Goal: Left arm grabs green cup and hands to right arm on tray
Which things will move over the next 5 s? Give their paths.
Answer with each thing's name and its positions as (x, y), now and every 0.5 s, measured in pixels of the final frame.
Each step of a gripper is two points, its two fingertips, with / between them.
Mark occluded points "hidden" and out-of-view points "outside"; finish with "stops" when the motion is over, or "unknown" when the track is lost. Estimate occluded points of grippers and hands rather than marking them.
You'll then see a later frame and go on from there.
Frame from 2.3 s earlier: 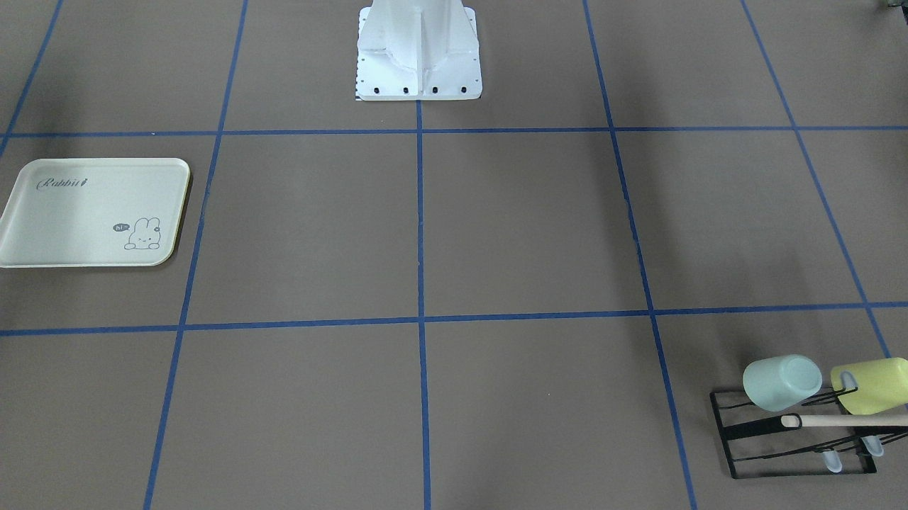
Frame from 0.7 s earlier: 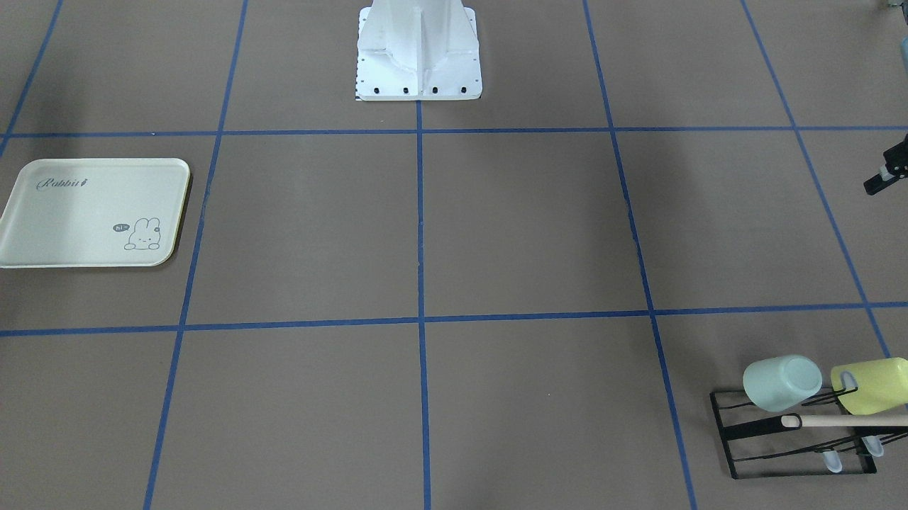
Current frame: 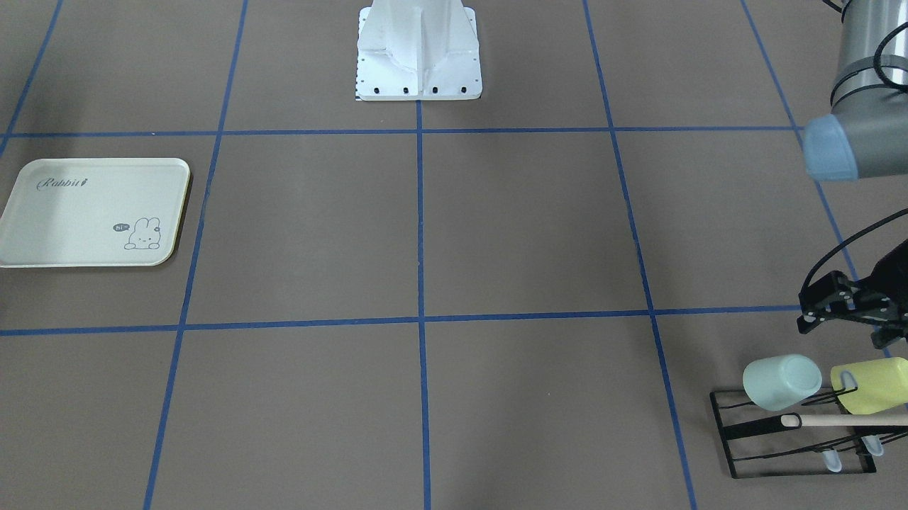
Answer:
pale green cup: (782, 382) (782, 382) (783, 383) (784, 385) (786, 387) (754, 340) (720, 289) (672, 235) (567, 167) (462, 100) (381, 44)
robot's left gripper: (874, 341)/(804, 326) (848, 385)/(779, 374) (826, 378)/(761, 371) (823, 375)/(762, 368) (821, 376)/(777, 371) (850, 345)/(805, 341) (834, 280)/(787, 277) (706, 219)/(668, 216) (565, 162)/(536, 156) (445, 89)/(427, 74) (407, 41)/(395, 22)
robot's right gripper: outside outside outside outside outside outside outside outside (2, 187)/outside (118, 157)/(75, 185) (215, 106)/(171, 135)

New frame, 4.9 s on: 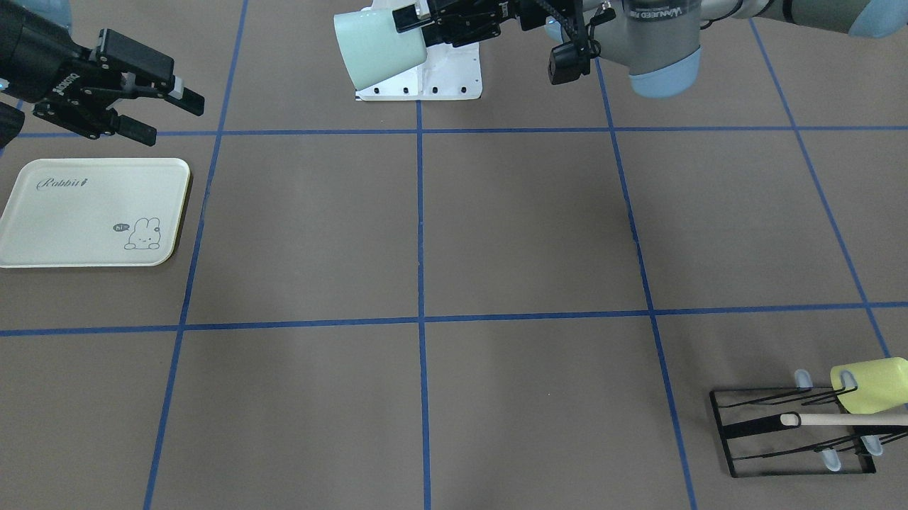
pale green cup: (379, 47) (392, 32) (405, 18) (405, 11) (403, 5) (395, 1) (382, 0) (370, 0) (361, 0) (335, 17) (296, 48)
robot's left gripper: (409, 45)/(396, 27) (406, 30)/(396, 11) (421, 9)/outside outside outside outside outside outside outside outside (424, 17)/outside
robot's right gripper: (200, 111)/(156, 140) (291, 100)/(253, 127) (322, 55)/(299, 88) (324, 25)/(310, 66) outside/(337, 40) outside/(345, 36) outside/(345, 36) outside/(346, 10) outside outside (287, 42)/(287, 44)

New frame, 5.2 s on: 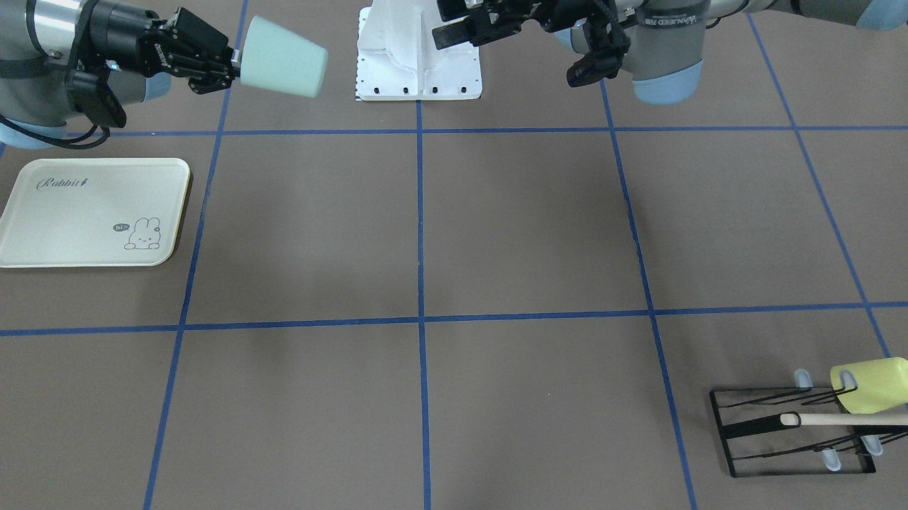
pale green cup: (282, 58) (178, 162) (138, 180) (104, 190) (69, 200) (74, 194) (74, 202) stops
robot's left gripper: (433, 40)/(438, 11) (493, 103)/(464, 74) (565, 140)/(518, 126) (644, 132)/(587, 130) (659, 131)/(602, 131) (659, 128)/(602, 128) (658, 127)/(601, 127) (675, 131)/(618, 130) (789, 119)/(726, 115) outside/(846, 107) outside/(870, 104)
robot's right gripper: (268, 74)/(268, 76) (165, 172)/(165, 174) (54, 210)/(53, 211) (26, 229)/(24, 229) (40, 203)/(38, 203) (50, 194)/(48, 194) (56, 199)/(49, 200) (41, 187)/outside outside outside outside

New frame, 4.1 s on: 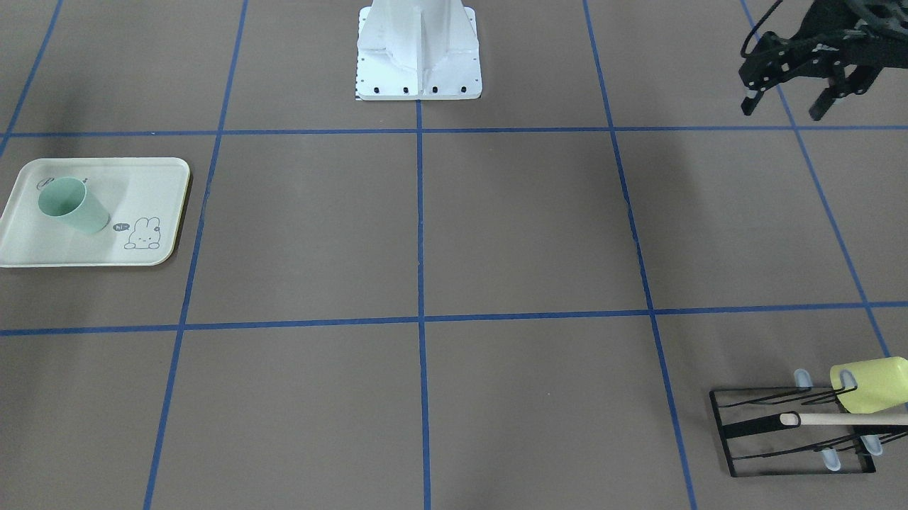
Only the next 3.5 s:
robot's left gripper: (813, 118)/(749, 113) outside/(854, 105) outside/(872, 104) outside/(889, 101) outside outside stops

